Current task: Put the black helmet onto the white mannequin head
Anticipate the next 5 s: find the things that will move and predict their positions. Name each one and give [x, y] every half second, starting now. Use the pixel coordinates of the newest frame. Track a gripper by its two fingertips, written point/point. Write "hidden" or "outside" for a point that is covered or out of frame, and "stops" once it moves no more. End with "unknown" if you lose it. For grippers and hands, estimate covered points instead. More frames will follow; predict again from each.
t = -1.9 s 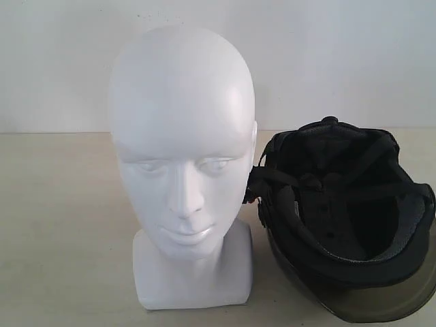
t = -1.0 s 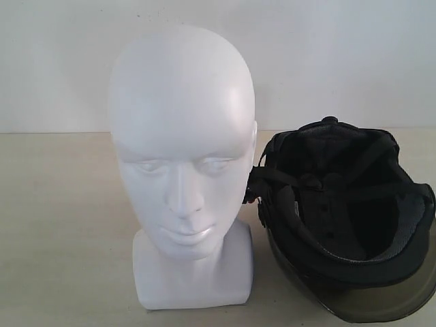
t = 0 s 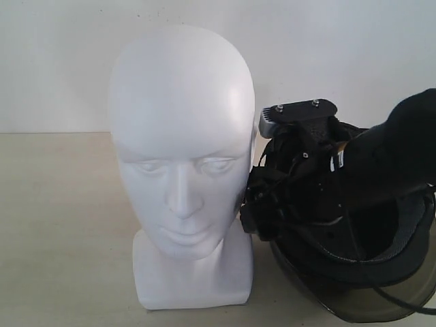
black helmet with tinted visor: [347, 218] [347, 218] [347, 218] [350, 216] [370, 206] [394, 184] [347, 97] [303, 19] [284, 0] [263, 0] [235, 0]
right gripper: [248, 219]/[290, 213] [251, 215]/[290, 211] [249, 219]/[290, 217] [259, 218]/[282, 215] [283, 192]/[298, 190] [334, 138]/[345, 136] [349, 79]/[351, 85] [344, 14]/[344, 27] outside outside outside

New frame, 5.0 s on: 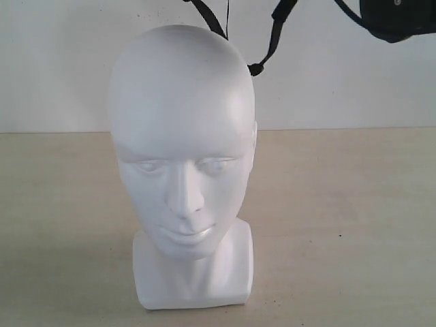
black helmet with tinted visor: [235, 0] [191, 0] [152, 0] [121, 0] [124, 0] [123, 0] [125, 0] [140, 0] [146, 3] [162, 24] [170, 36]
right gripper: outside outside outside outside outside [225, 0]/[218, 0] [236, 0]/[229, 0] [258, 0]/[252, 0] [266, 0]/[262, 3] [286, 0]/[272, 34] [290, 4]/[280, 52]

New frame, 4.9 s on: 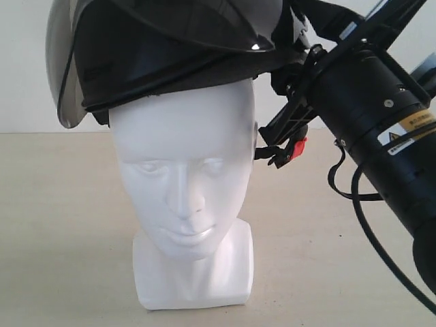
black helmet with tinted visor: [169, 33] [176, 48] [176, 67] [176, 78] [175, 81] [174, 83] stops
right gripper: [290, 0]/[278, 48] [293, 19]/[286, 72] [294, 52]/[286, 103] [298, 73]/[287, 124] [299, 80]/[287, 131] [300, 109]/[289, 159] [309, 158]/[302, 204] [341, 215]/[342, 254] [372, 272]/[382, 304] [392, 296]/[406, 325] [403, 298]/[419, 326]

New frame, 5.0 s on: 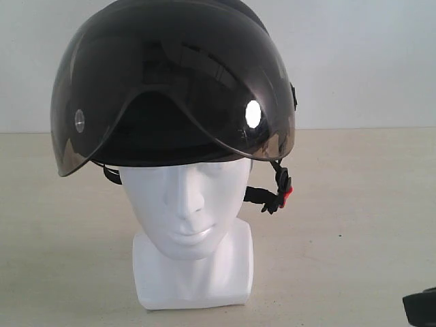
right gripper: [403, 298]/[419, 326] outside outside outside outside outside [371, 34]/[372, 19] [371, 26]/[372, 11] [372, 16]/[373, 3] [288, 2]/[290, 0] outside

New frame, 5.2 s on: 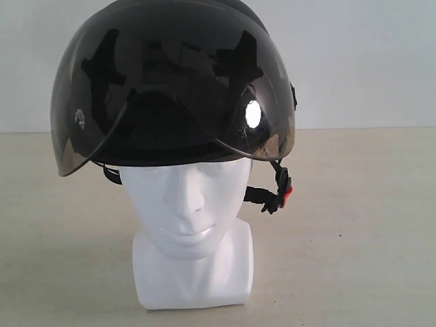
right gripper: outside outside outside [236, 2]/[237, 0] [238, 8]/[237, 1] [238, 11]/[238, 1] [238, 11]/[238, 1] [238, 11]/[238, 1] [238, 10]/[237, 0] outside outside
left gripper: outside outside [97, 2]/[96, 0] [94, 0]/[93, 0] outside outside outside outside [16, 37]/[14, 14] [50, 7]/[53, 1] [73, 13]/[73, 8]

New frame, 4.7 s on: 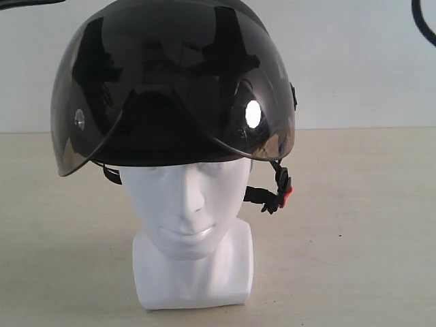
black helmet with tinted visor: [174, 84] [175, 94] [176, 104] [179, 112] [184, 117] [185, 119] [185, 122] [181, 122] [178, 124] stops
right gripper: outside outside outside [182, 60]/[182, 43] [190, 73]/[193, 54] [192, 102]/[195, 80] [193, 132]/[196, 107] [188, 158]/[188, 137] [313, 87]/[311, 68] [343, 69]/[342, 52] [298, 91]/[296, 76]
left gripper: [65, 1]/[64, 0] [77, 20]/[77, 12] [89, 39]/[90, 25] [96, 60]/[97, 41] [92, 84]/[93, 65] [93, 110]/[94, 90] [95, 136]/[95, 116] [86, 162]/[87, 143] outside [45, 123]/[46, 107] [57, 114]/[58, 96]

